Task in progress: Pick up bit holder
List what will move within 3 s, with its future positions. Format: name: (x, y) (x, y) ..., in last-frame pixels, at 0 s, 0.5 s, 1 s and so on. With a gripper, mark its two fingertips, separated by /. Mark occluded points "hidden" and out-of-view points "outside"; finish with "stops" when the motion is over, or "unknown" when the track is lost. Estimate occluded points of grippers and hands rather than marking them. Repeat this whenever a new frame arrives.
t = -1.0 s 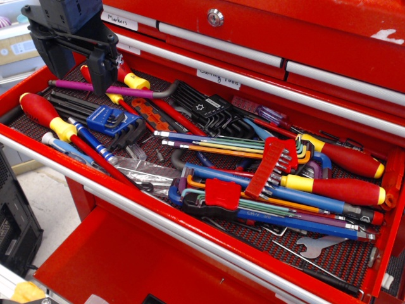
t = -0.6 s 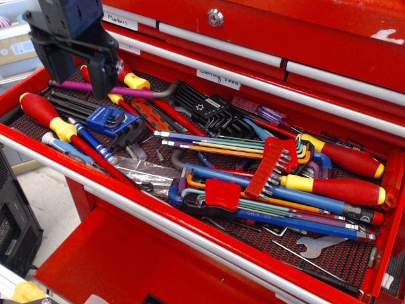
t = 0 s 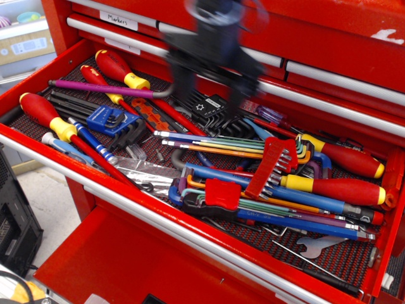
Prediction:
red bit holder: (268, 170) (268, 170) (268, 170) (268, 170) (268, 170) (265, 159) (262, 149)
black robot gripper: (182, 103)/(232, 118) (232, 135)/(278, 152) (238, 154)/(280, 174) (243, 167)/(285, 184) (245, 174)/(287, 191) (246, 160)/(284, 176) (246, 146)/(280, 162)

